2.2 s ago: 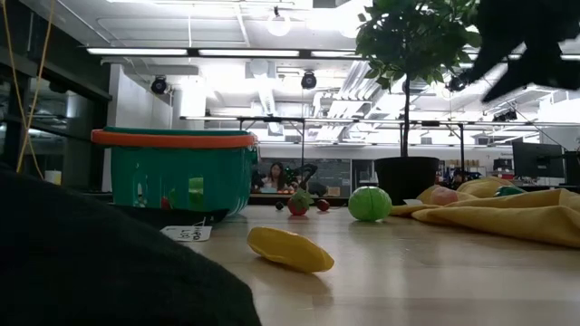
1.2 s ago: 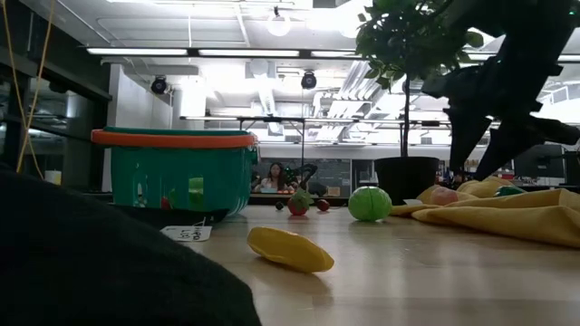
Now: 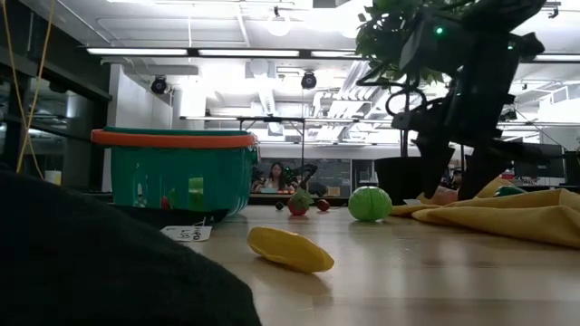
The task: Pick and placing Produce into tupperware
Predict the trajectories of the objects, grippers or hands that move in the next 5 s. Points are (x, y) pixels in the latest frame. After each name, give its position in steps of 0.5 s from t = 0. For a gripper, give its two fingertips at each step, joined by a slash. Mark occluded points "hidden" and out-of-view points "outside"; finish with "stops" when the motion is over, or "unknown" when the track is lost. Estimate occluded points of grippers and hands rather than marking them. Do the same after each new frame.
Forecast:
pink toy peach: (444, 198) (443, 199) (441, 199) (434, 167) (425, 127) (414, 70) (394, 14) (344, 1) (292, 19) (256, 40) (227, 65)
robot's right gripper: (428, 200)/(457, 207) (427, 208)/(455, 213) (429, 207)/(448, 210) (411, 168)/(428, 170) (412, 137)/(428, 140) (411, 71)/(423, 81) (397, 11)/(401, 30) outside/(341, 9) (285, 10)/(292, 33) (240, 26)/(250, 47) (221, 64)/(234, 78)

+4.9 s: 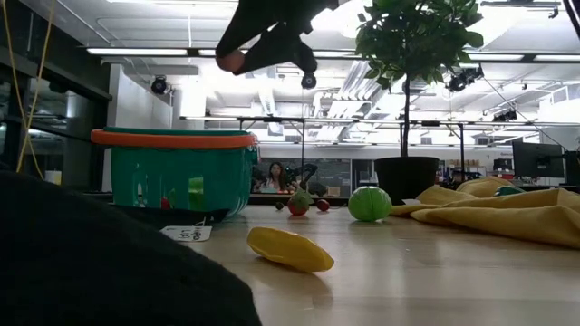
pink toy peach: (230, 60) (214, 87) (203, 106) (200, 110) hidden hidden hidden hidden (196, 200) stops
robot's right gripper: (219, 56)/(231, 71) (212, 88)/(226, 101) (185, 101)/(199, 115) (191, 115)/(204, 127) (194, 122)/(208, 134) (192, 122)/(209, 136) (192, 122)/(209, 136) (220, 106)/(236, 119) (298, 90)/(312, 101) (348, 44)/(358, 70) (405, 52)/(409, 73)

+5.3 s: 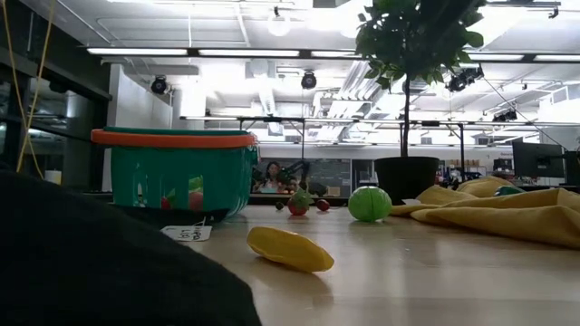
robot's right gripper: (428, 24)/(432, 43) outside outside/(514, 12) (540, 27)/(540, 52) (542, 27)/(541, 52) (540, 27)/(541, 52) (539, 28)/(542, 53) (538, 31)/(541, 55) (538, 32)/(540, 56) stops

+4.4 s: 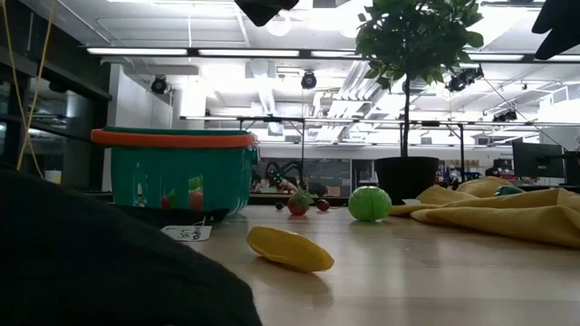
robot's left gripper: outside outside outside outside outside outside outside outside outside outside (334, 18)/outside

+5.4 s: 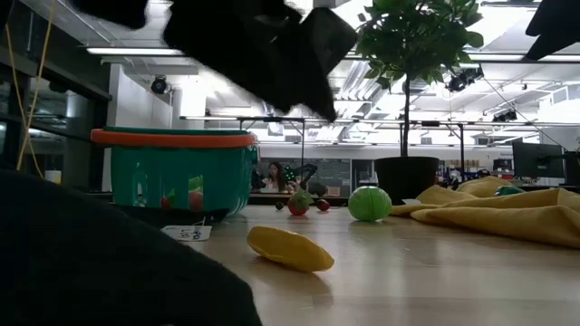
yellow toy banana: (290, 249) (290, 249) (290, 249) (290, 249) (292, 249) (303, 240) (335, 195) (336, 159) (317, 128) (297, 98) (256, 104)
robot's left gripper: (344, 59)/(305, 40) (333, 119)/(287, 108) (327, 138)/(279, 128) (298, 193)/(243, 190) (301, 197)/(247, 195) (282, 196)/(270, 195) (283, 186)/(275, 185) (359, 50)/(354, 46) (334, 39)/(330, 36) (297, 60)/(294, 58) (247, 79)/(245, 77)
robot's right gripper: (530, 34)/(531, 56) (529, 34)/(530, 56) (524, 34)/(525, 55) (524, 33)/(525, 55) (524, 33)/(525, 55) (524, 33)/(525, 55) (524, 33)/(525, 55) (524, 33)/(524, 55) (523, 33)/(523, 54) (522, 33)/(522, 54) (518, 32)/(518, 53)

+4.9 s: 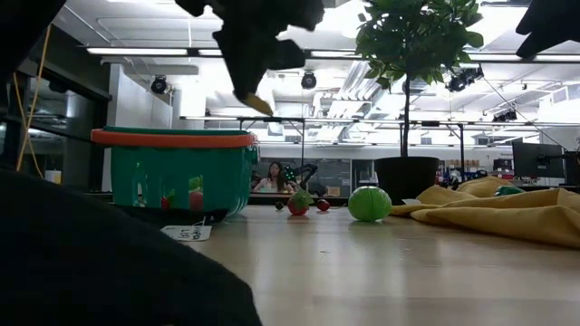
yellow toy banana: (256, 103) (260, 108) (219, 99) (191, 127) hidden hidden hidden hidden hidden hidden hidden
robot's left gripper: (246, 76)/(243, 75) (249, 82)/(247, 81) (207, 73)/(205, 71) (171, 110)/(169, 109) (190, 105)/(189, 103) (190, 131)/(189, 131) (188, 146)/(187, 145) (195, 145)/(193, 144) (193, 145)/(189, 141) (223, 98)/(221, 95) (234, 76)/(235, 74)
robot's right gripper: (520, 33)/(520, 54) (517, 29)/(518, 51) (517, 28)/(518, 50) (512, 27)/(514, 49) (509, 26)/(512, 48) (508, 26)/(512, 48) (508, 26)/(513, 48) (508, 26)/(513, 48) (509, 26)/(513, 49) (508, 21)/(512, 45) (500, 18)/(504, 42)

